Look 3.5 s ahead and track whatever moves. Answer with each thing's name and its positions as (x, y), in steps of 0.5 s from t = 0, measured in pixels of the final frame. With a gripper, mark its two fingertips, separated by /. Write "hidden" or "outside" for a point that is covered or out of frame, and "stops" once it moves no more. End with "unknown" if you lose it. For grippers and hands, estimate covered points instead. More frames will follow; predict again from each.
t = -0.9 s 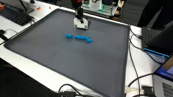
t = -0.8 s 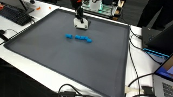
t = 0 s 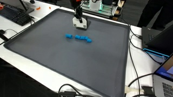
gripper: (82, 22)/(81, 23) (82, 23)/(82, 23) (83, 23)/(82, 23) (83, 23)/(82, 23) (83, 22)/(82, 24) (82, 18)/(79, 22) (79, 11)/(77, 16) (76, 3)/(79, 6)

